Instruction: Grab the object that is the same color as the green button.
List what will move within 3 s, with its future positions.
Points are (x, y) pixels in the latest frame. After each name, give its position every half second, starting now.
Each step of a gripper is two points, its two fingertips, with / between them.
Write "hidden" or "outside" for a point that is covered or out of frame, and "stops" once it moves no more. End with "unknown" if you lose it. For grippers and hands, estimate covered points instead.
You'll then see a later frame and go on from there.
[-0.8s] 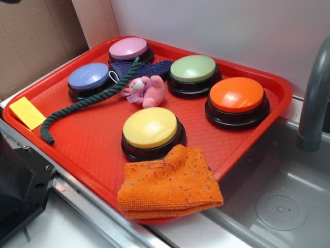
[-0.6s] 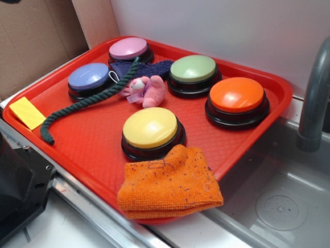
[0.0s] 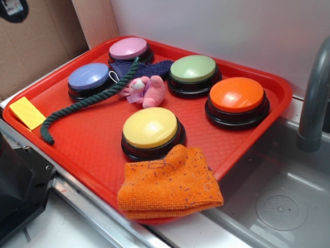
robot's right gripper: (2, 10)/(22, 19) (30, 47)/(44, 57) (39, 82)/(55, 95) (53, 104)/(67, 118) (60, 113)/(69, 122) (63, 116)/(67, 121) (58, 98)/(63, 101)

